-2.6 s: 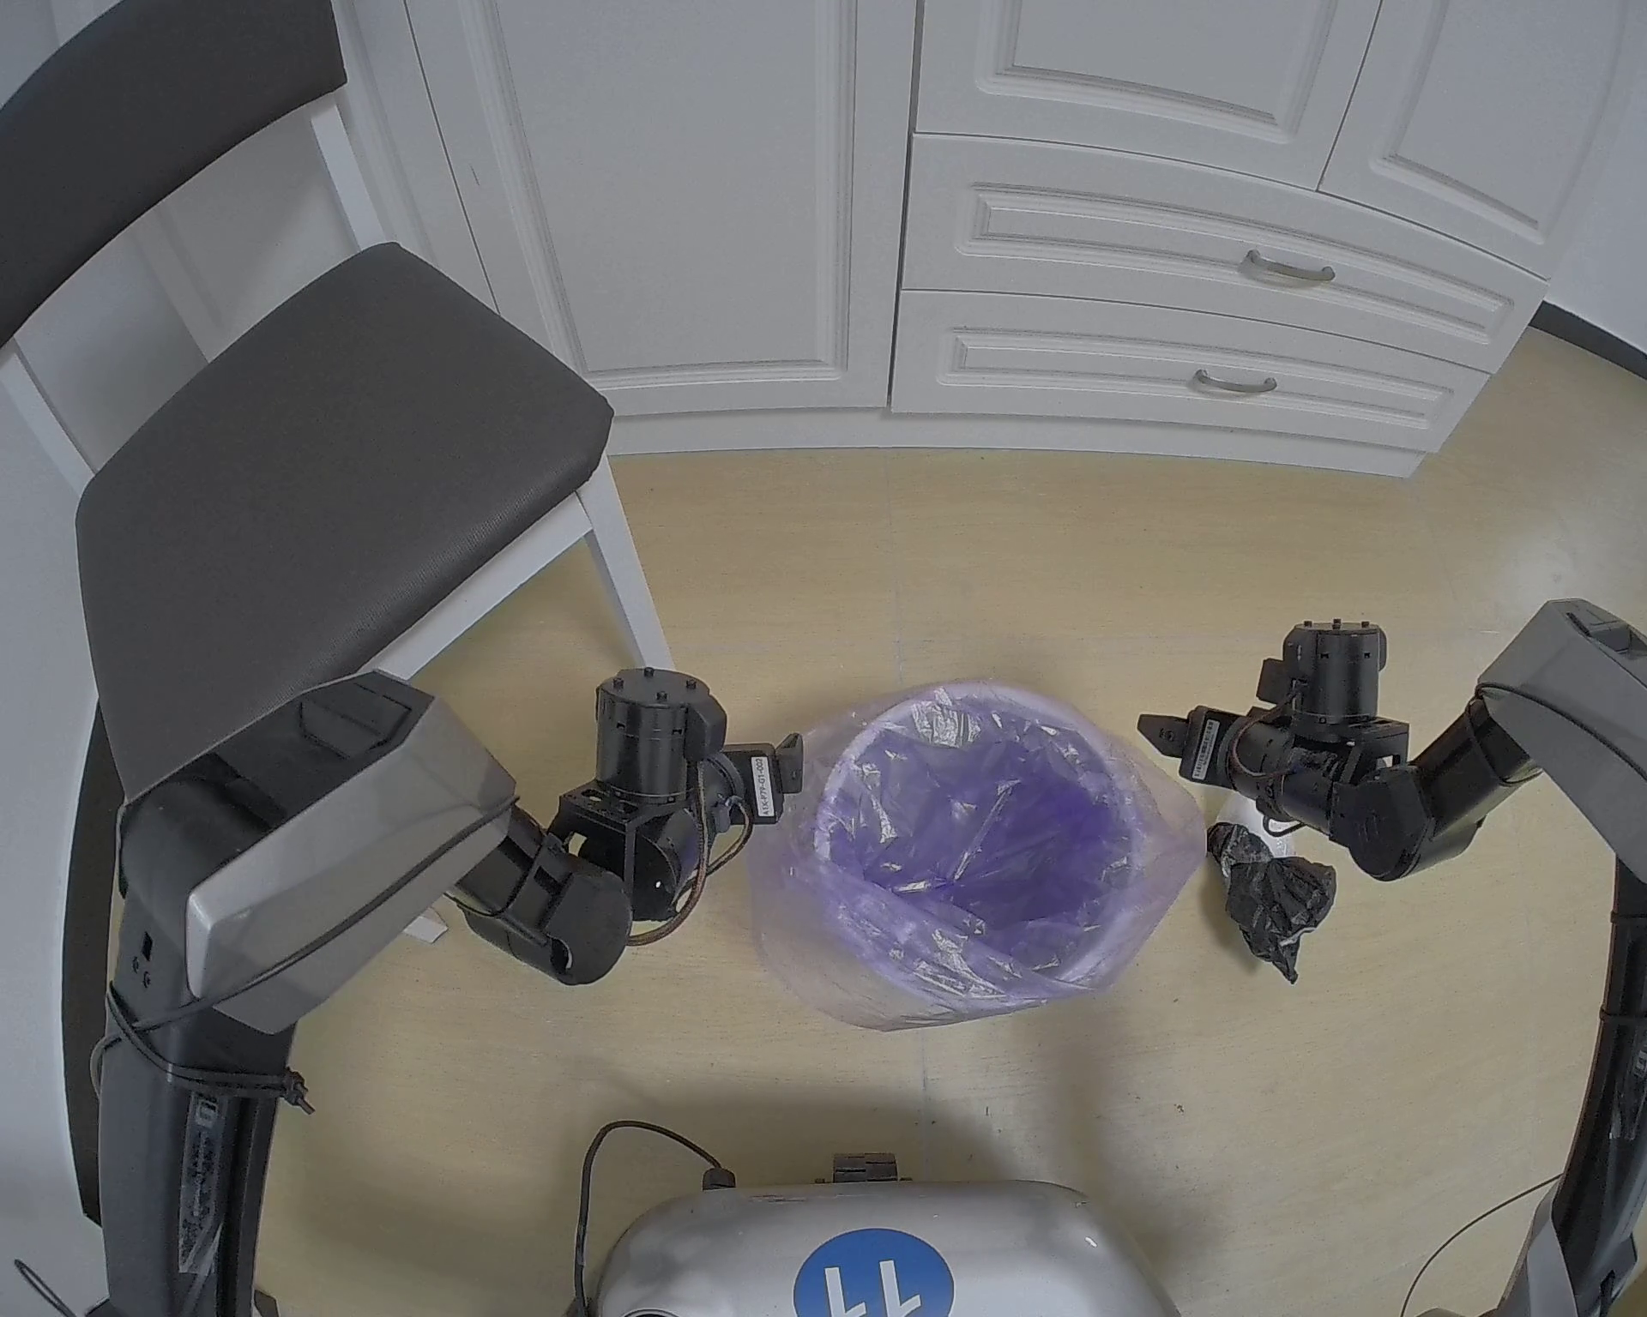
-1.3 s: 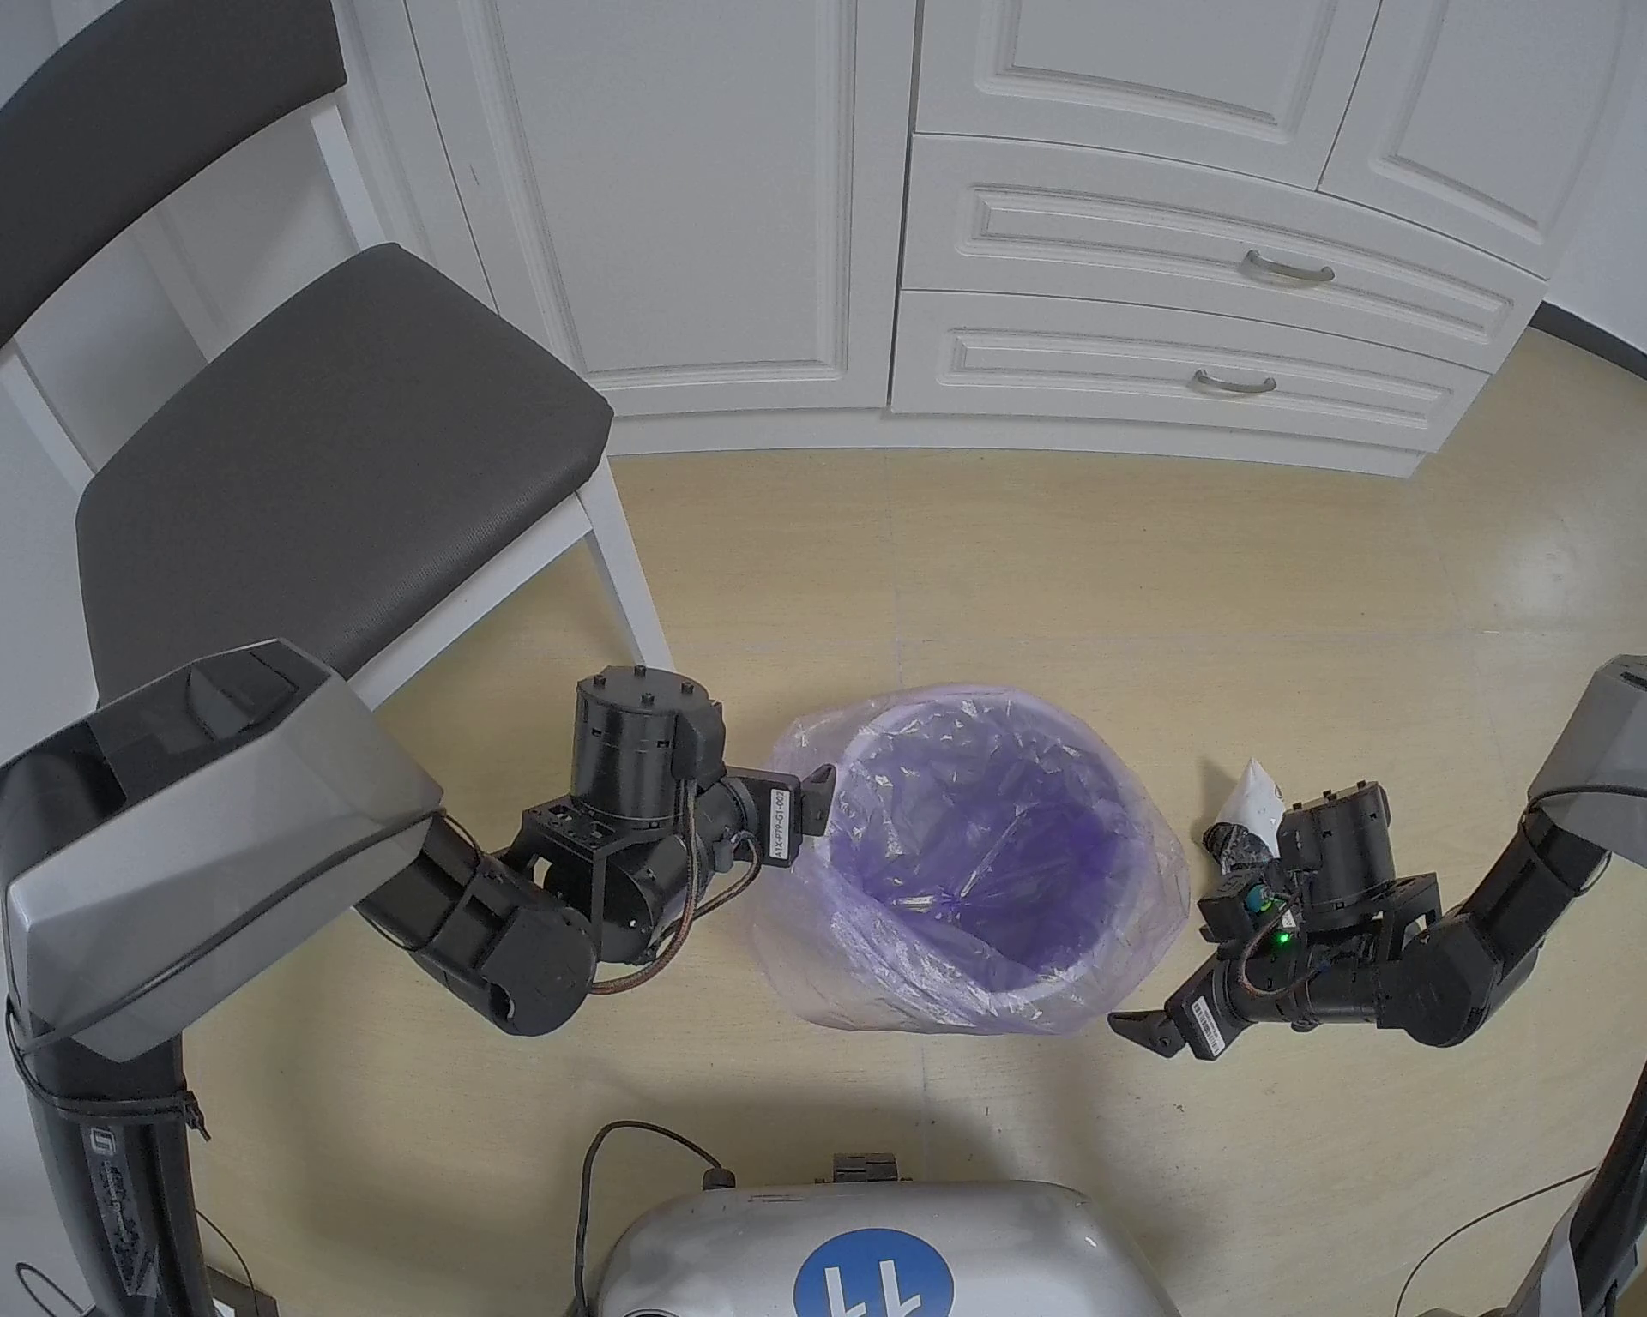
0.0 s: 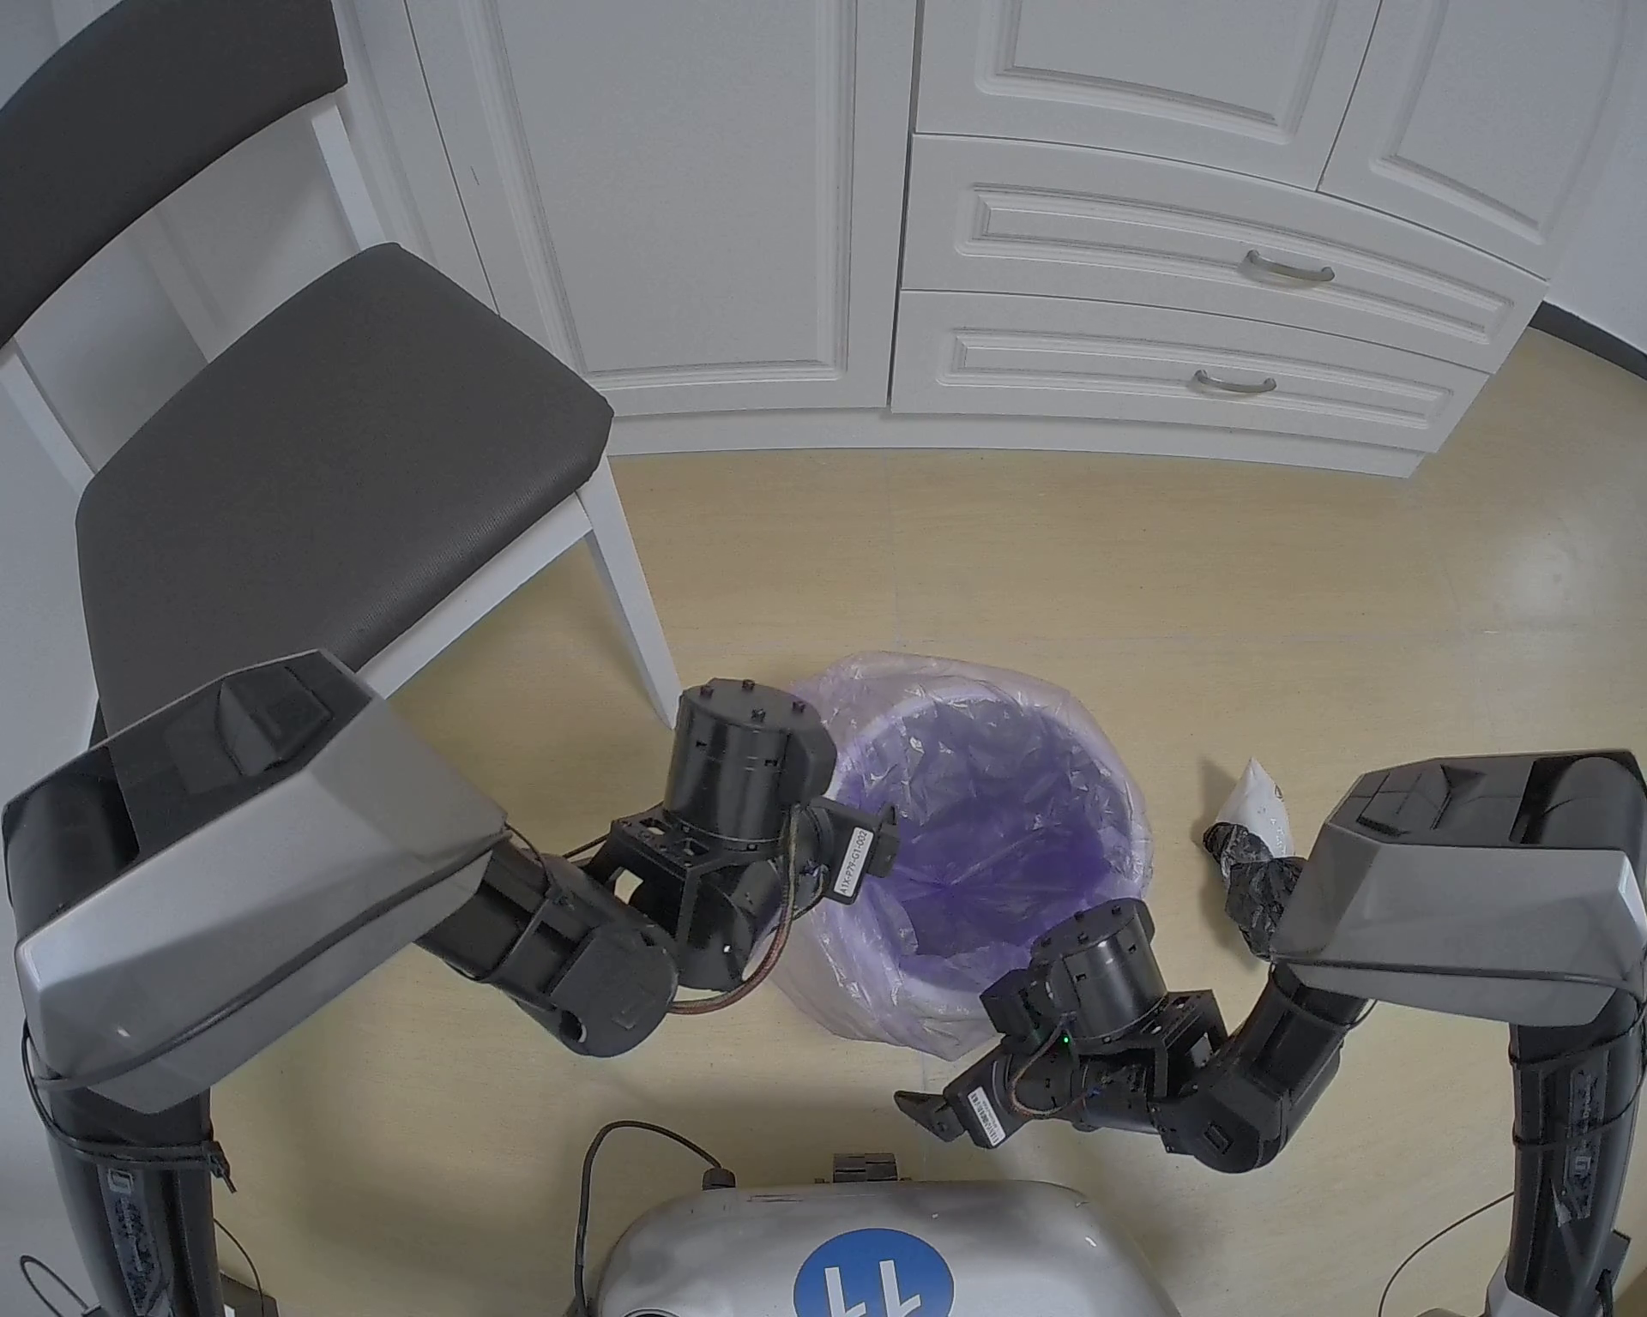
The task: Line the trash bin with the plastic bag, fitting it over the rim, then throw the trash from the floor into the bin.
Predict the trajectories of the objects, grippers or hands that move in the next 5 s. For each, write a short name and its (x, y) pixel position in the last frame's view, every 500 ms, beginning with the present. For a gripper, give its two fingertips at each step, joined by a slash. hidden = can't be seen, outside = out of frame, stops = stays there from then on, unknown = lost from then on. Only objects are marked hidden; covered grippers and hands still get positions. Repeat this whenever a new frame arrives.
robot's left gripper: (748, 765)/(884, 816) (745, 753)/(886, 804) (763, 765)/(913, 824) (752, 757)/(905, 818) (739, 754)/(897, 820) (768, 753)/(914, 823) (752, 771)/(874, 841) (677, 808)/(806, 873) (618, 855)/(756, 898) (634, 914)/(774, 934) (645, 922)/(777, 932)
robot's right gripper: (904, 1098)/(1002, 1022) (921, 1168)/(1017, 1077) (981, 1143)/(1083, 1047) (1052, 1068)/(1159, 961) (1140, 1016)/(1246, 927) (1213, 932)/(1318, 861) (1243, 905)/(1342, 846) (1251, 911)/(1348, 850) (1250, 923)/(1346, 859) (1245, 925)/(1341, 863) (1239, 936)/(1335, 873)

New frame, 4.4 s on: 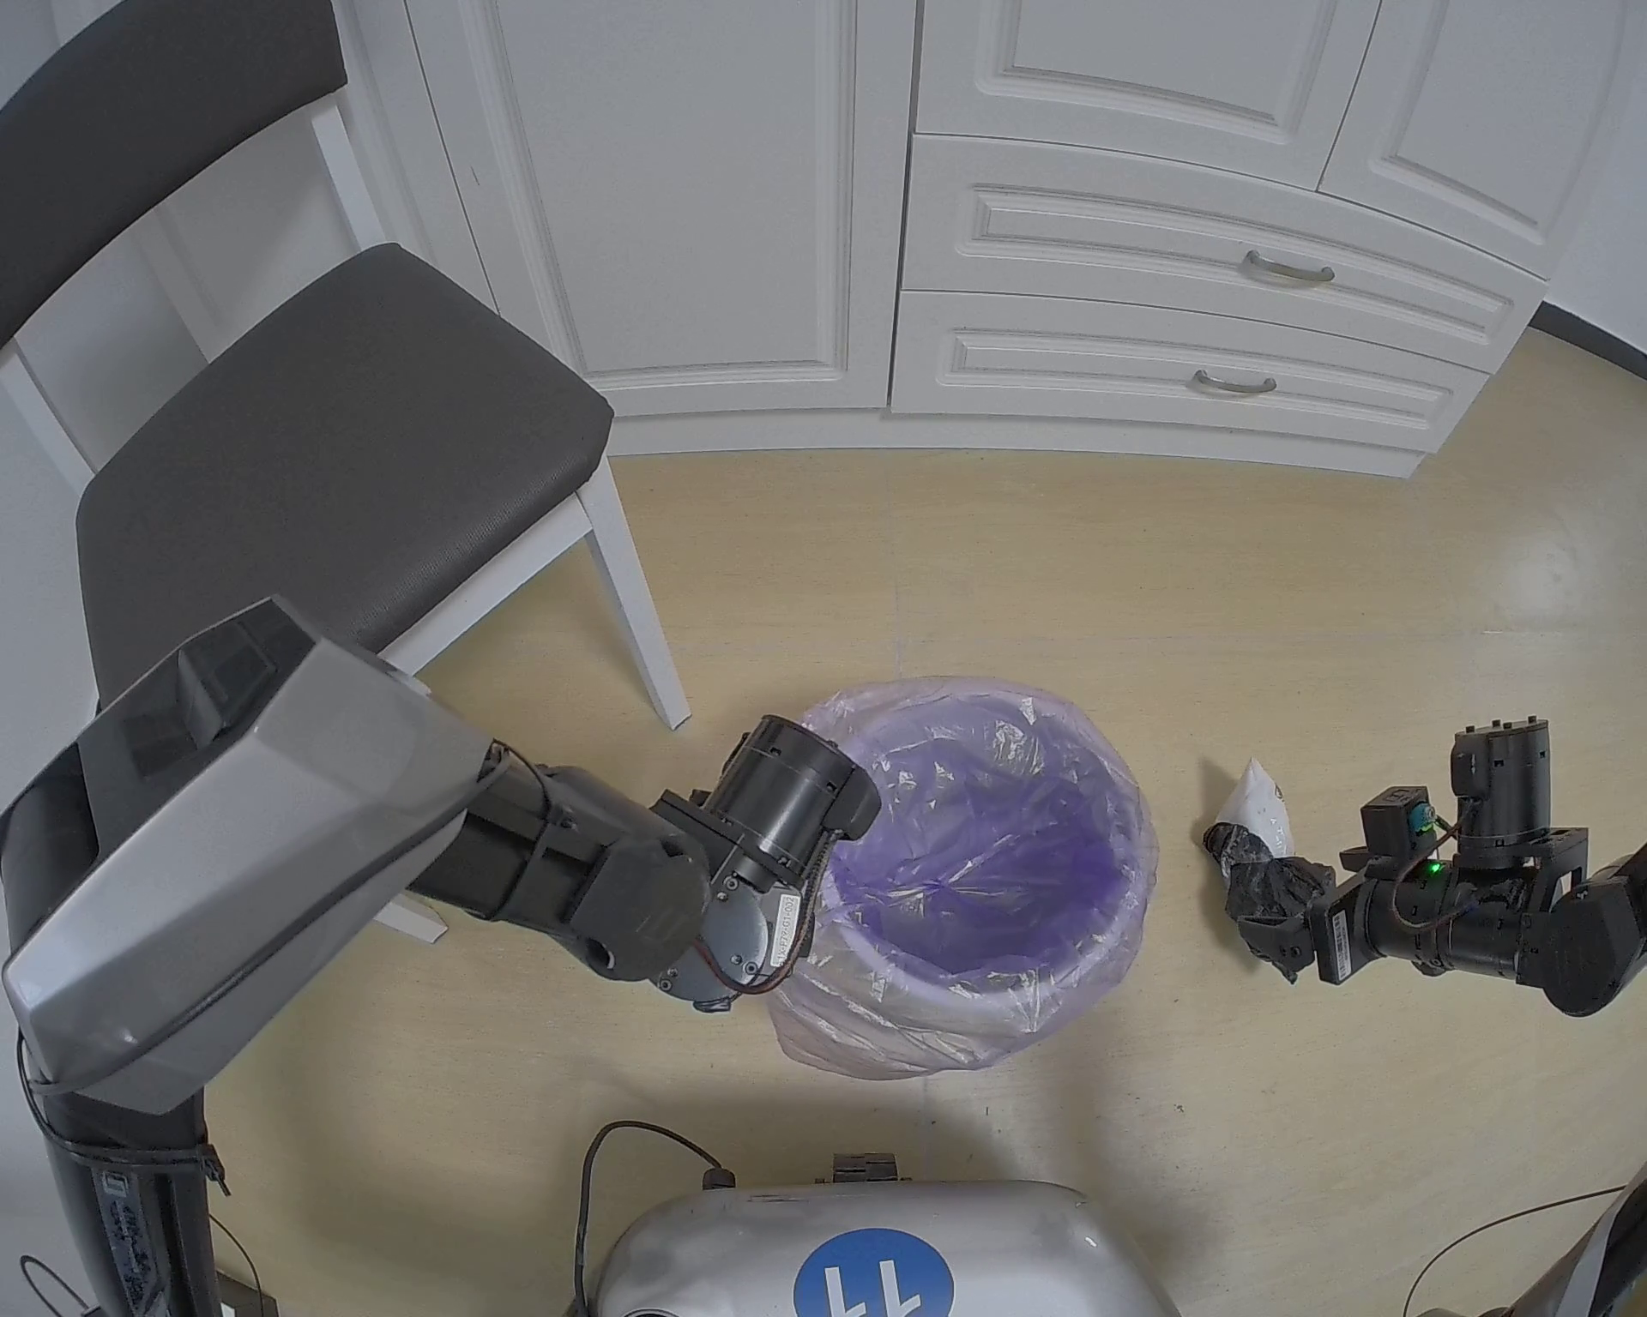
robot's left gripper: (631, 909)/(772, 933) (649, 922)/(783, 931) (648, 923)/(775, 933) (632, 928)/(762, 941) (573, 885)/(716, 910) (550, 851)/(702, 879) (547, 821)/(708, 845) (552, 852)/(708, 870) (547, 840)/(702, 855) (550, 824)/(710, 850) (564, 837)/(723, 866)
robot's right gripper: (1246, 924)/(1343, 862) (1241, 932)/(1338, 869) (1230, 930)/(1326, 869) (1226, 945)/(1322, 883) (1231, 934)/(1327, 872) (1248, 913)/(1346, 853) (1249, 914)/(1346, 854) (1245, 906)/(1341, 849) (1234, 915)/(1330, 860) (1219, 930)/(1313, 874) (1155, 926)/(1247, 883)

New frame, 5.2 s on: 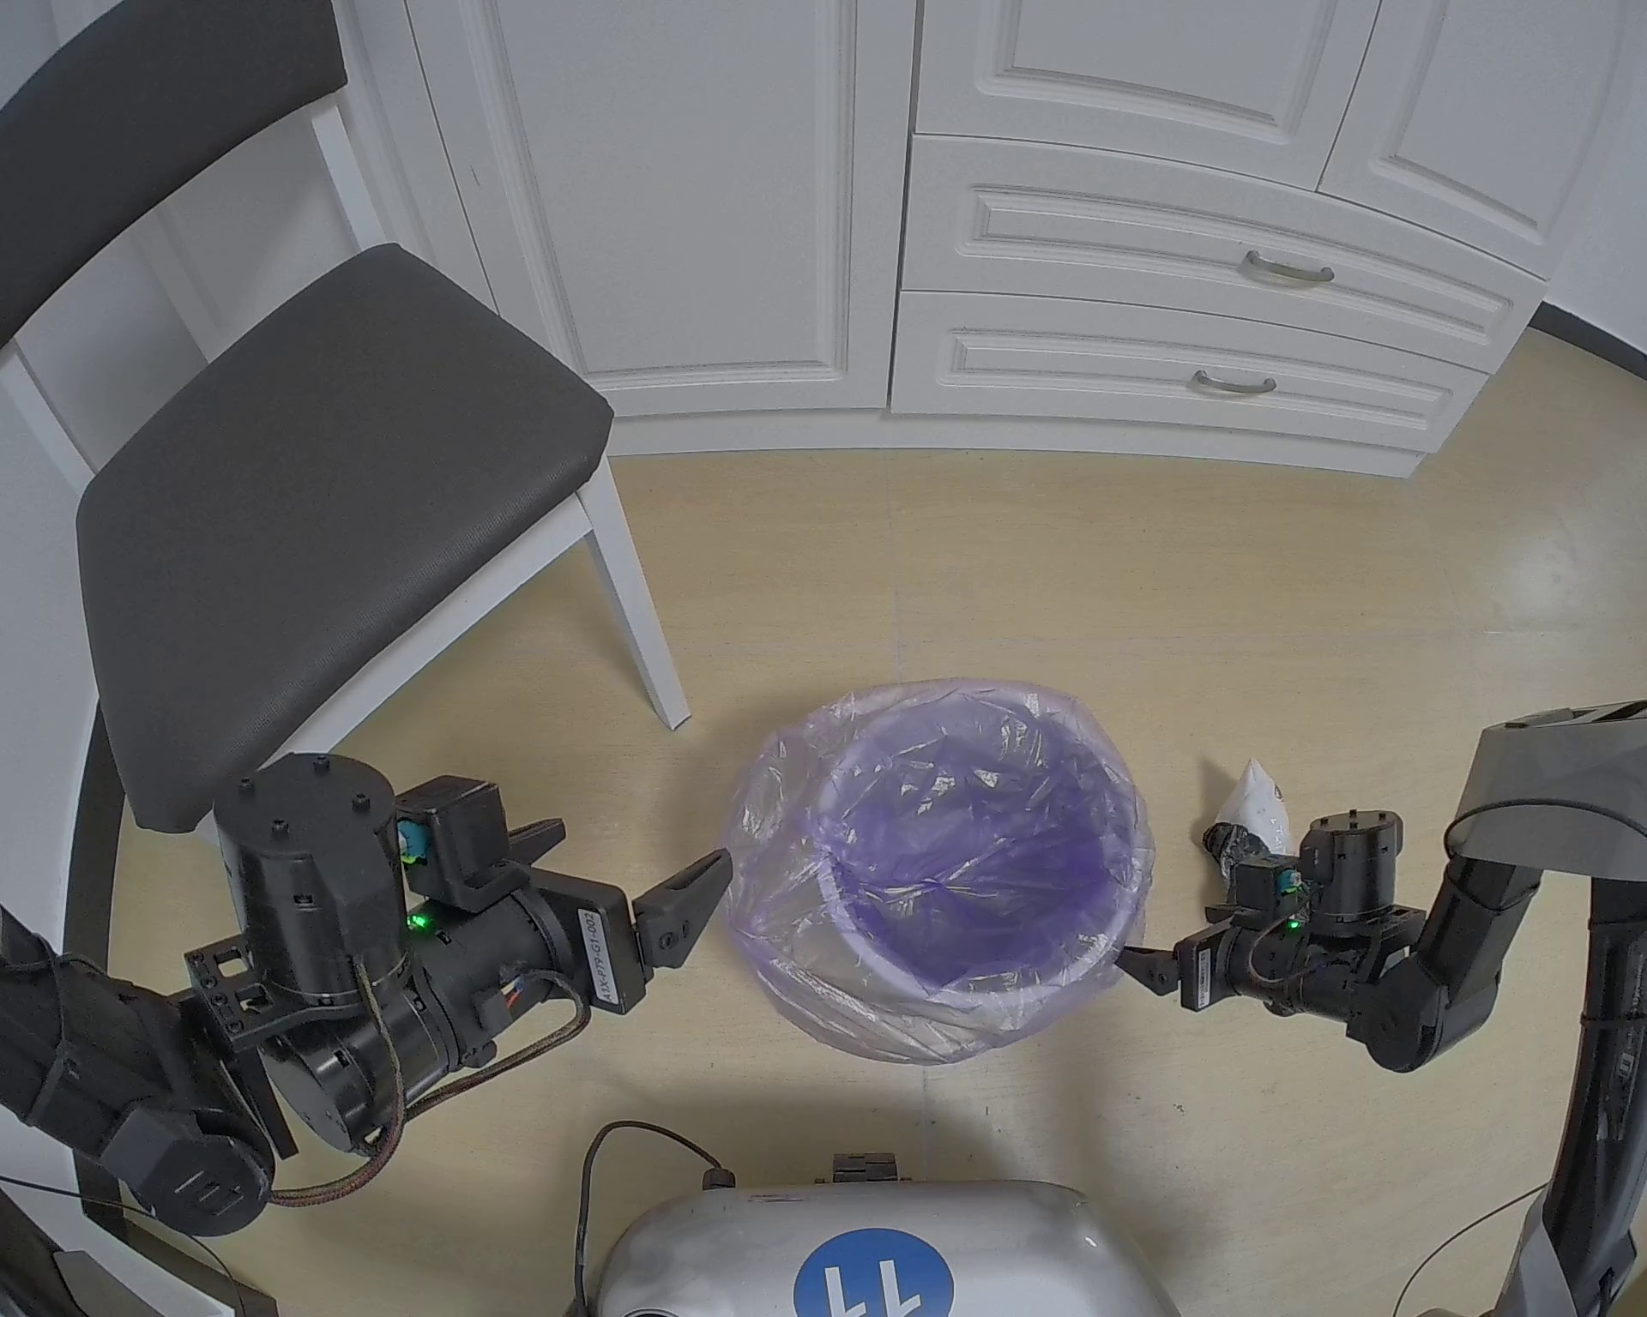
robot's left gripper: (565, 840)/(723, 869) (565, 843)/(723, 871) (591, 851)/(747, 879) (673, 801)/(823, 828) (682, 802)/(829, 842) (689, 799)/(839, 841) (699, 801)/(850, 860) (734, 787)/(878, 847) (781, 744)/(910, 799) (743, 714)/(873, 757) (729, 728)/(864, 771)
robot's right gripper: (1119, 953)/(1208, 915) (1092, 974)/(1178, 948) (1112, 962)/(1195, 937) (1138, 961)/(1219, 931) (1165, 955)/(1246, 920) (1213, 945)/(1289, 891) (1256, 889)/(1333, 837) (1264, 867)/(1341, 815) (1278, 850)/(1356, 801) stops

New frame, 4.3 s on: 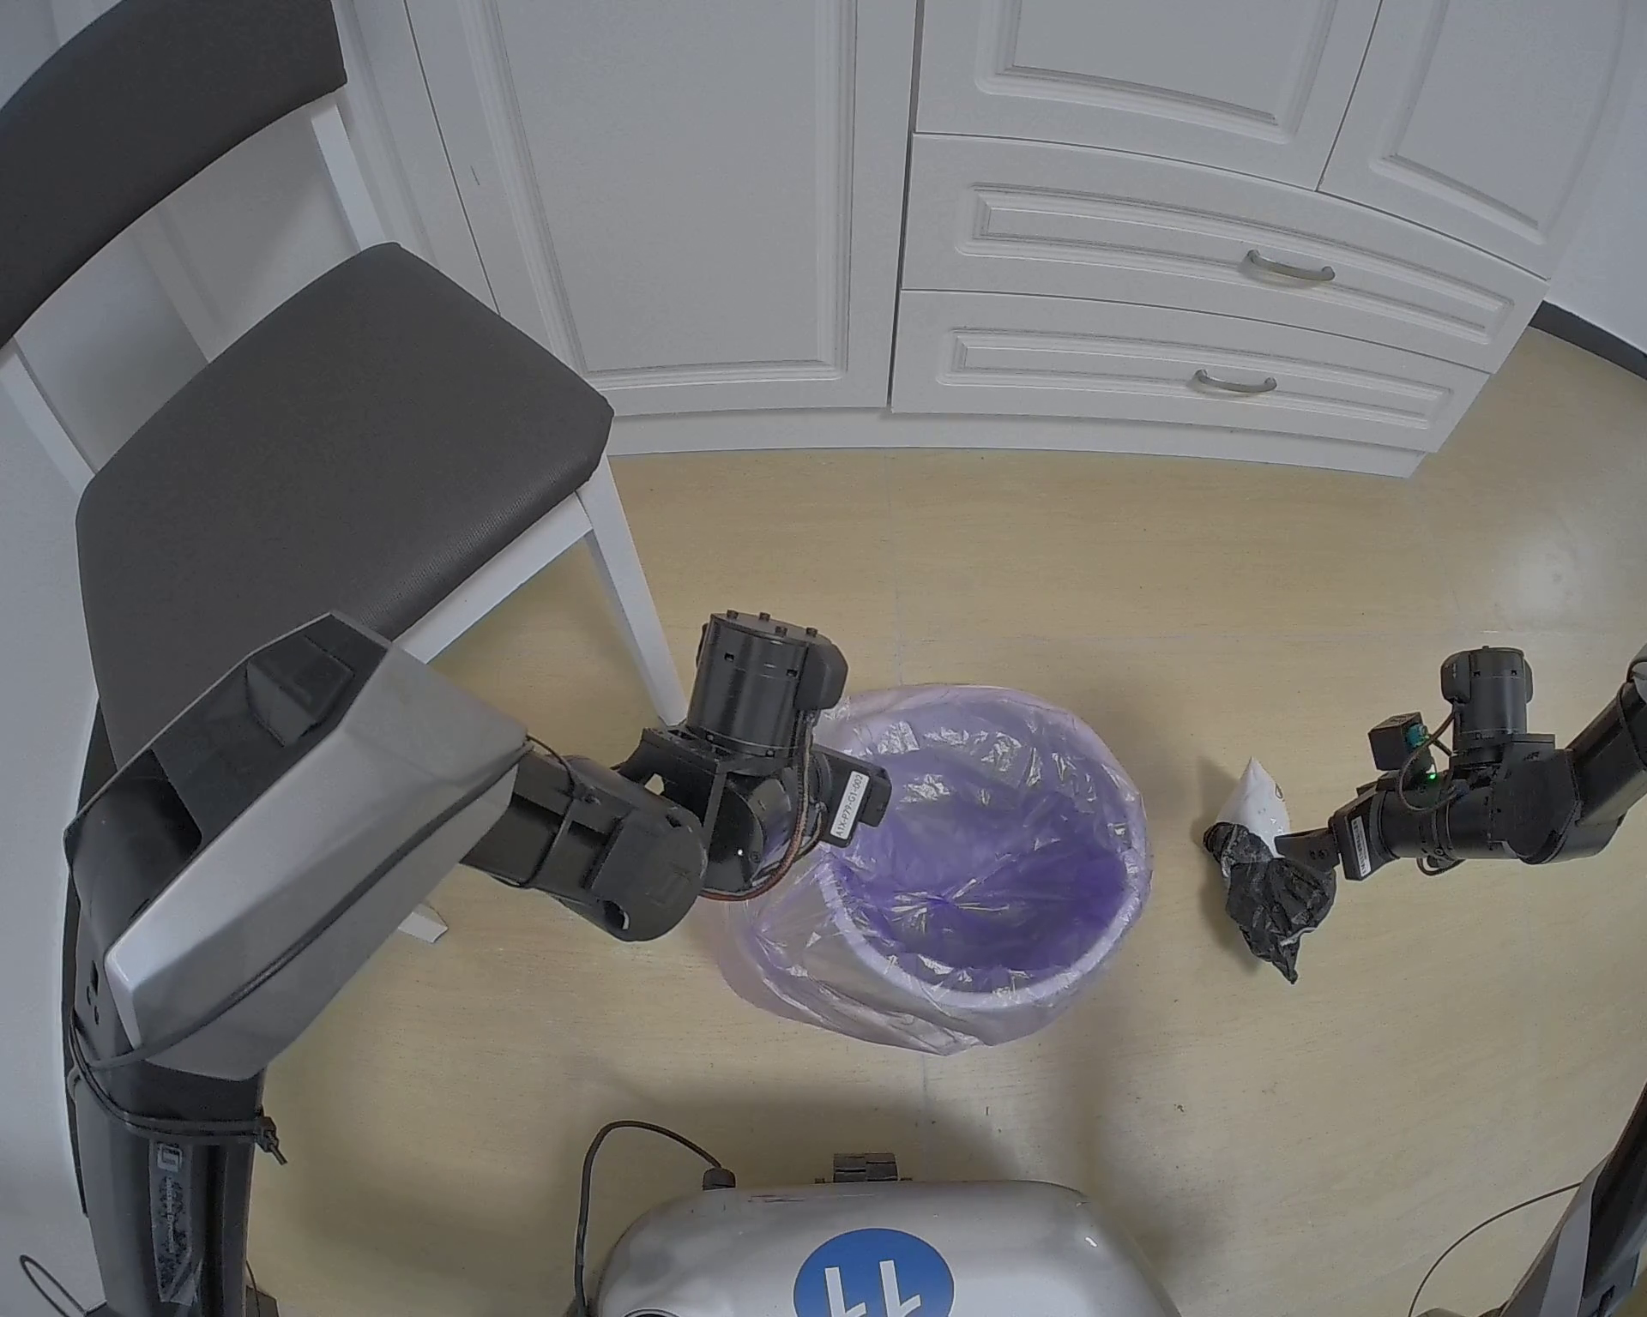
robot's left gripper: (749, 734)/(876, 781) (740, 704)/(877, 746) (711, 732)/(842, 771) (682, 737)/(806, 767) (683, 746)/(805, 765) (667, 702)/(801, 718) (634, 708)/(781, 719) (569, 708)/(716, 713) (551, 732)/(703, 741) (536, 754)/(696, 776) (500, 773)/(661, 798)
robot's right gripper: (1283, 845)/(1361, 797) (1283, 845)/(1360, 796) (1283, 844)/(1361, 796) (1285, 839)/(1363, 793) (1281, 842)/(1358, 796) (1200, 760)/(1282, 743) (1054, 785)/(1150, 771) (1040, 775)/(1142, 763) (1070, 796)/(1171, 781) (1120, 781)/(1215, 766) (1201, 734)/(1290, 723)

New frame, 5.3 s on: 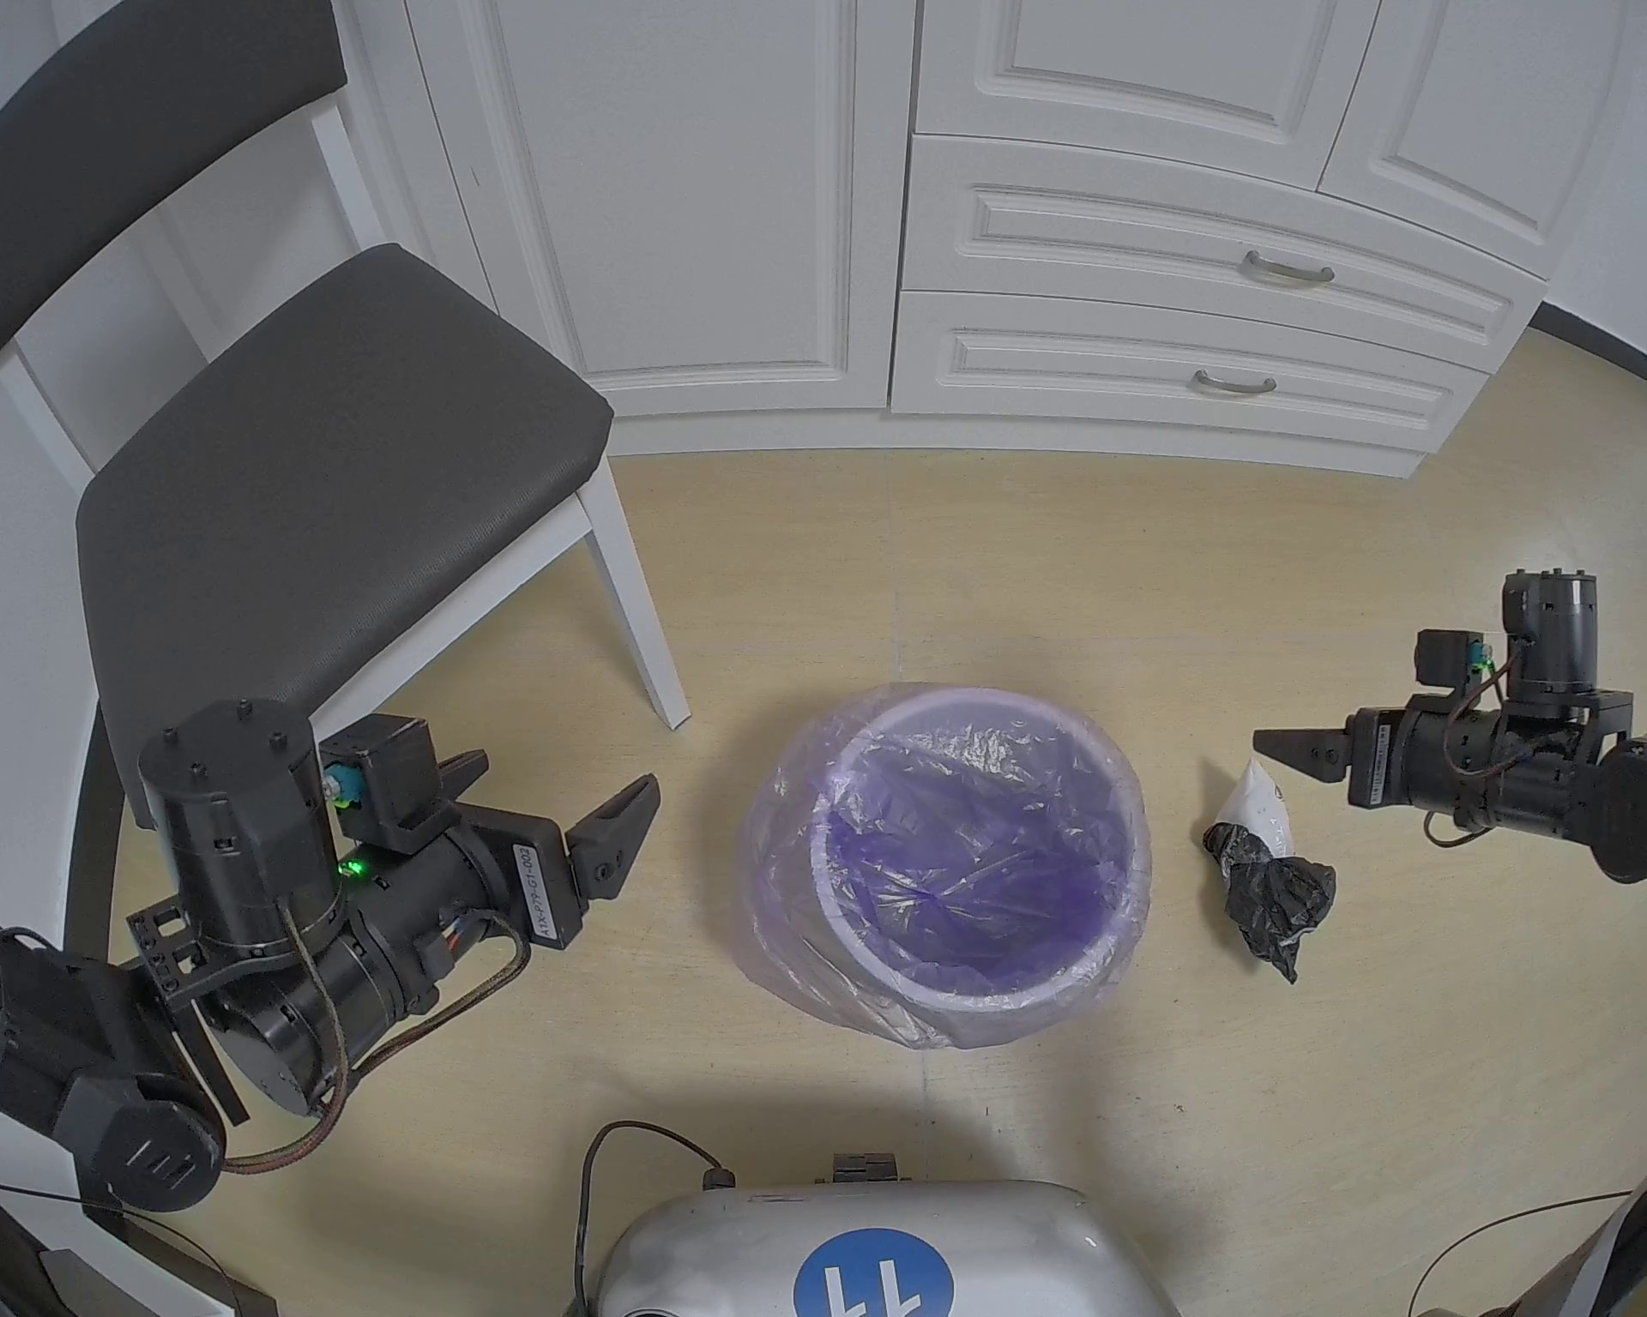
robot's left gripper: (488, 772)/(650, 796) (441, 752)/(604, 771) (437, 710)/(609, 747) (408, 606)/(594, 637) (419, 666)/(597, 699) (409, 650)/(590, 685) (399, 652)/(580, 688) (401, 652)/(582, 689) (409, 656)/(589, 696) (415, 659)/(595, 700) (424, 661)/(603, 703)
robot's right gripper: (1260, 742)/(1348, 736) (1330, 743)/(1426, 739) (1401, 772)/(1501, 765) (1422, 756)/(1526, 748) (1449, 759)/(1558, 747) (1405, 747)/(1507, 752) (1354, 783)/(1449, 802) (1321, 816)/(1406, 847) (1297, 846)/(1375, 884) (1274, 880)/(1346, 922) (1261, 893)/(1331, 933)

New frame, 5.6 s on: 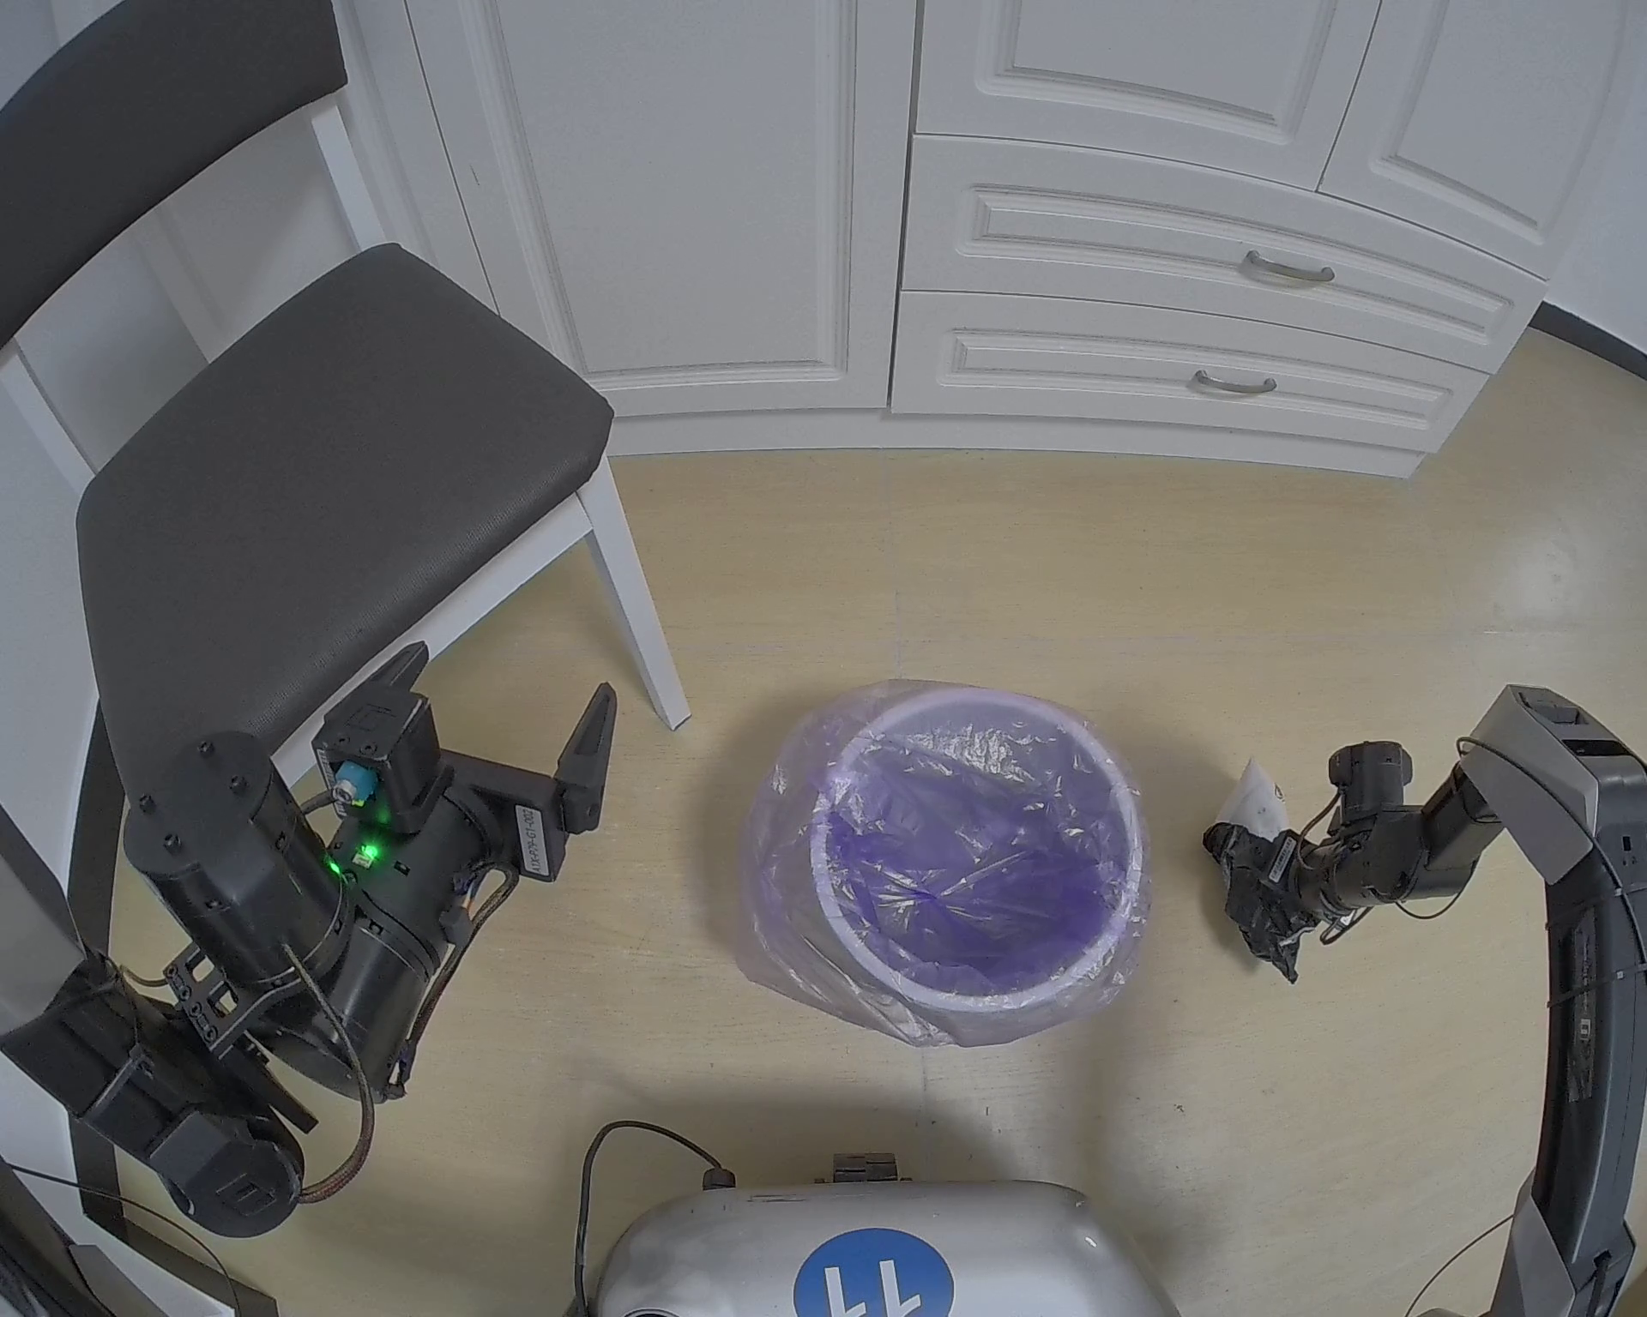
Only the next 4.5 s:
crumpled black and white trash: (1269, 872) (1261, 870) (1257, 869) (1265, 863) (1287, 771) (1235, 722) (1137, 763) (1041, 821) (983, 851) (983, 879)
robot's left gripper: (429, 663)/(605, 703) (429, 662)/(604, 702) (429, 659)/(603, 698) (425, 658)/(599, 696) (414, 647)/(588, 681) (393, 627)/(568, 658) (369, 607)/(543, 633) (355, 598)/(527, 621) (350, 597)/(522, 619) (342, 586)/(514, 606)
robot's right gripper: (1244, 869)/(1313, 911) (1219, 850)/(1288, 890) (1213, 856)/(1282, 895) (1244, 873)/(1257, 881) (1278, 776)/(1286, 781) (1189, 705)/(1199, 709) (1045, 806)/(1056, 809) (957, 852)/(967, 855) (948, 845)/(957, 848) (952, 884)/(960, 886)

